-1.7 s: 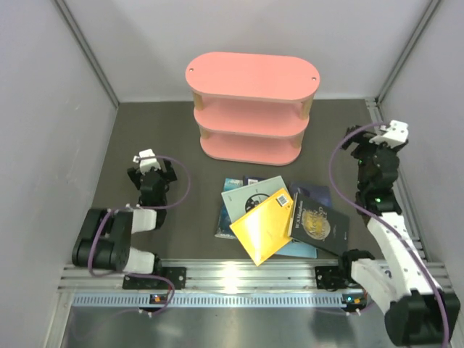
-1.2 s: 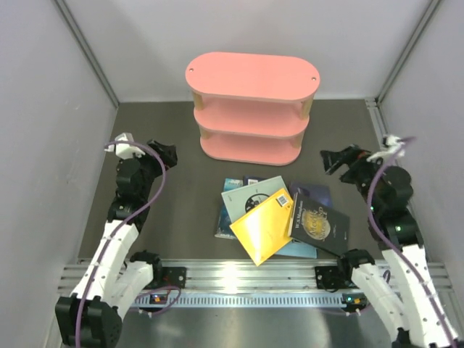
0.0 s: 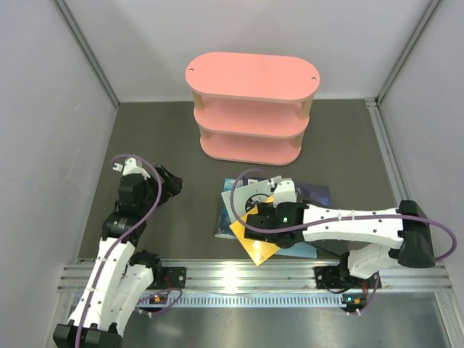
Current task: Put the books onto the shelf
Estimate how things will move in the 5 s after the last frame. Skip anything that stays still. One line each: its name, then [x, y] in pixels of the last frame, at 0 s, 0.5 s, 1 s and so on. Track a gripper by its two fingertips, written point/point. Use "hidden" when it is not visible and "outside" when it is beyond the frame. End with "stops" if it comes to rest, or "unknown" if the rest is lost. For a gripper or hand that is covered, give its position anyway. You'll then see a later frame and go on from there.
black book with gold emblem: [319, 225] [317, 225] [308, 216] [291, 194] [288, 147] [299, 125] [338, 147] [360, 160] stops
yellow book: [264, 226] [264, 228] [263, 230] [262, 233] [261, 244] [261, 254] [264, 262] [266, 268] [266, 270] stops
robot's left gripper: [161, 191]/[180, 180] [164, 194]/[182, 183] [165, 193]/[182, 182] [166, 189]/[184, 178] [172, 188]/[190, 178] [178, 187]/[197, 178] [185, 186]/[206, 179] [203, 193]/[225, 189] [216, 204]/[234, 199] [222, 206]/[236, 201] [232, 205]/[241, 201]
robot's right gripper: [274, 223]/[303, 220] [294, 225]/[318, 222] [314, 225]/[315, 225] [295, 180]/[296, 180] [306, 135]/[308, 135] [310, 65]/[311, 66] [331, 22]/[331, 22] [311, 147]/[328, 161] [288, 180]/[304, 190] [279, 179]/[293, 186] [267, 185]/[280, 191]

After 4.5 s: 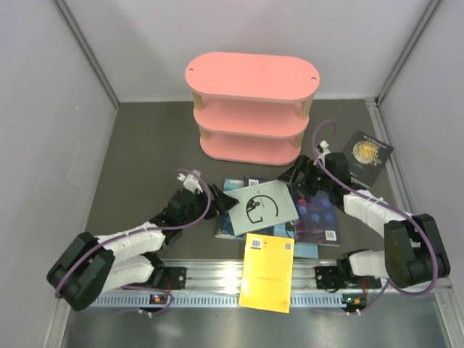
pale green book with letter G: [262, 207] [265, 207] [266, 193] [264, 126] [262, 58] [258, 66] [253, 74] stops
robot's left gripper: [223, 206]/[237, 200] [234, 206]/[241, 203] [243, 194]/[246, 193] [232, 131]/[236, 131] [233, 43]/[235, 41] [232, 54]/[233, 51] [205, 58]/[222, 49] [164, 93]/[190, 86] [214, 206]/[231, 205] [229, 255]/[243, 256] [249, 252]/[262, 253]
robot's right gripper: [278, 179]/[292, 186] [267, 185]/[280, 191] [272, 185]/[289, 192] [298, 163]/[319, 168] [299, 178]/[321, 184] [298, 184]/[320, 189] [294, 191]/[316, 197] [291, 197]/[312, 201] [290, 212]/[309, 215] [291, 217]/[310, 219] [292, 220]/[311, 222]

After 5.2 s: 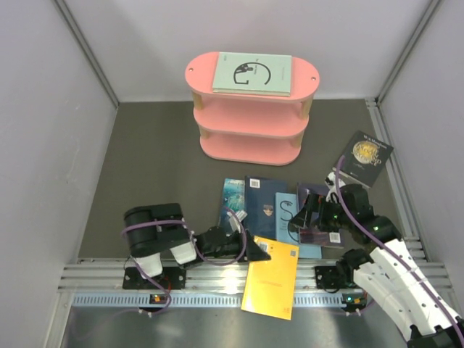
yellow book: [270, 278] [279, 284] [270, 208] [244, 170] [249, 166] [257, 155] [266, 143] [260, 97] [254, 56] [255, 60] [256, 65]
robot's left gripper: [268, 257]/[270, 257] [281, 262]/[283, 262] [254, 182]/[257, 181] [221, 156]/[223, 155] [230, 157]/[231, 155] [228, 160]/[228, 157] [201, 177]/[206, 160] [190, 197]/[202, 183] [197, 215]/[214, 203] [198, 218]/[216, 206] [199, 218]/[216, 207]
robot's right gripper: [292, 221]/[311, 223] [294, 219]/[313, 221] [303, 169]/[316, 174] [292, 170]/[300, 182] [272, 172]/[278, 184] [272, 171]/[272, 172] [284, 145]/[285, 146] [292, 42]/[293, 44] [276, 55]/[276, 56] [277, 60]/[277, 61] [274, 65]/[275, 68]

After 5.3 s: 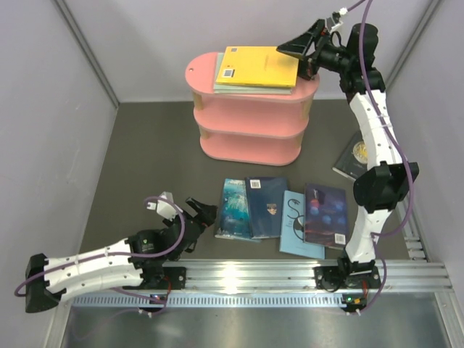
navy book with crest: [268, 207] [268, 207] [268, 207] [268, 207] [268, 207] [270, 206] [271, 203] [252, 199] [241, 195] stops
robot's left gripper: [198, 218]/[215, 206] [197, 218]/[213, 206] [195, 214]/[214, 204] [224, 208]/[243, 202] [246, 198]/[265, 193] [250, 199]/[266, 195] [262, 193]/[265, 192] [237, 185]/[240, 183] [226, 189]/[228, 187] [229, 184]/[230, 182] [228, 186]/[229, 184]
robot's right gripper: [276, 50]/[282, 66] [290, 56]/[302, 70] [341, 83]/[359, 97] [285, 198]/[304, 205] [281, 190]/[299, 197] [279, 193]/[297, 200] [278, 188]/[295, 194] [278, 195]/[293, 202] [272, 198]/[277, 207] [267, 207]/[272, 215] [258, 214]/[261, 218]

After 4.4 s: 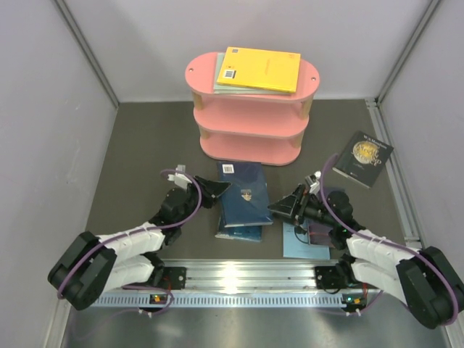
navy book with crest: [244, 194] [244, 195] [244, 190] [255, 180] [266, 170] [275, 160] [274, 153] [273, 147] [273, 151] stops
dark purple book: [329, 216] [329, 216] [329, 216] [329, 216] [329, 216] [329, 216] [329, 216] [329, 216] [331, 218] [341, 220] [341, 220]
robot's left gripper: [229, 185]/[230, 182] [228, 186]/[229, 184] [229, 183]/[229, 180] [222, 198]/[228, 186] [210, 200]/[217, 190] [208, 201]/[217, 191] [208, 201]/[217, 192] [207, 203]/[216, 194] [205, 206]/[214, 197] [203, 216]/[216, 206] [211, 219]/[225, 209]
robot's right gripper: [267, 206]/[272, 214] [259, 214]/[262, 219] [258, 211]/[258, 212] [261, 210]/[262, 211] [279, 193]/[280, 195] [288, 169]/[288, 171] [285, 161]/[285, 163] [282, 158]/[282, 161] [284, 163]/[285, 178] [290, 163]/[303, 172] [264, 210]/[279, 216]

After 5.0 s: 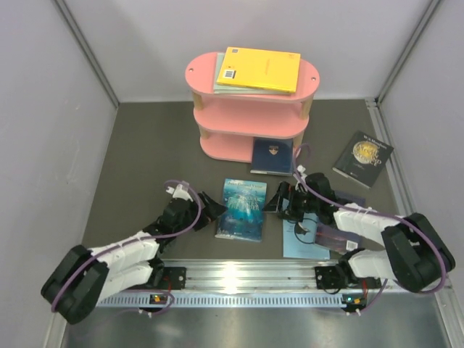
teal ocean cover book: [241, 210] [243, 198] [244, 197] [238, 195] [222, 194] [221, 194] [223, 194] [230, 214] [239, 241] [239, 244] [238, 246]
robot's left gripper: [212, 218]/[226, 209] [223, 195]/[231, 185] [227, 187]/[237, 180] [268, 227]/[274, 225] [220, 181]/[235, 180] [182, 195]/[200, 184] [203, 193]/[218, 185] [210, 203]/[227, 196] [258, 249]/[270, 246] [245, 227]/[256, 224] [217, 223]/[237, 219]
robot's right gripper: [263, 210]/[278, 216] [246, 204]/[258, 210] [245, 209]/[256, 214] [241, 225]/[250, 231] [249, 222]/[258, 224] [245, 209]/[262, 215] [227, 200]/[242, 206] [241, 204]/[248, 207] [233, 214]/[238, 216] [230, 253]/[242, 254] [252, 271]/[270, 273]

